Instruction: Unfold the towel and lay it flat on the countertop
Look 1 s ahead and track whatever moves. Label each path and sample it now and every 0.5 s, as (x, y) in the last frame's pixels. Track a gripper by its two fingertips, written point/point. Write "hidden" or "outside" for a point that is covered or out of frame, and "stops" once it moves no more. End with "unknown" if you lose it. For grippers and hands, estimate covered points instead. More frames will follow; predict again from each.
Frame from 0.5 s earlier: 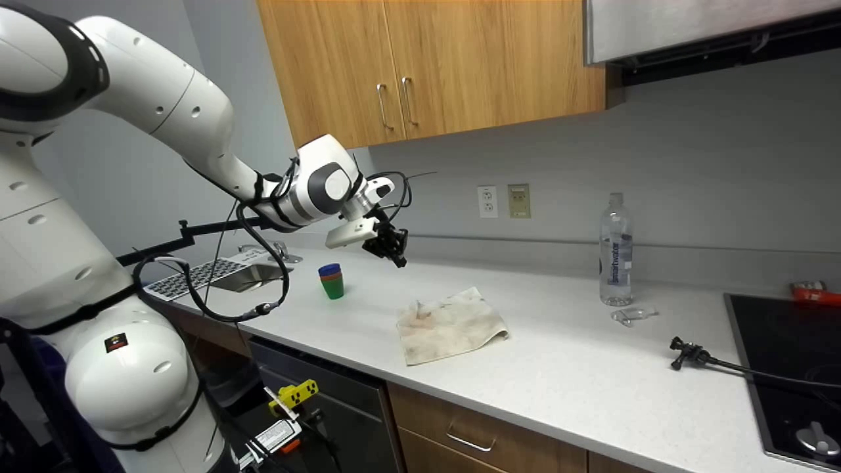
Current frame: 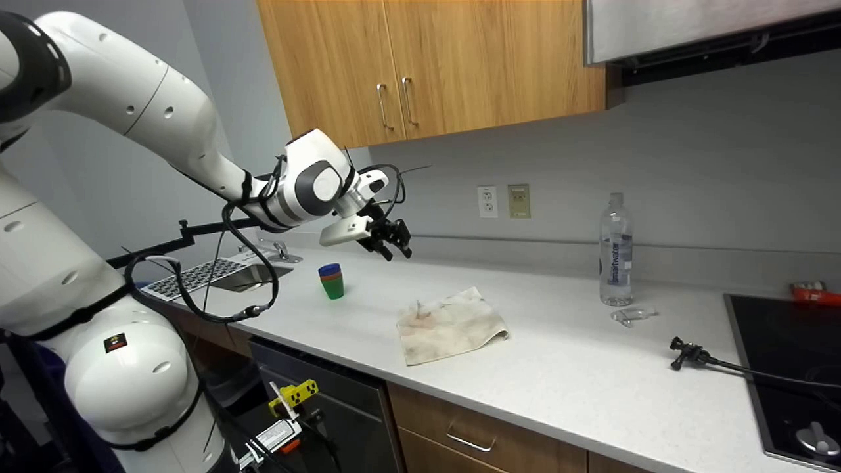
gripper: (409, 255)/(392, 258) (408, 244)/(381, 248) (408, 239)/(382, 243)

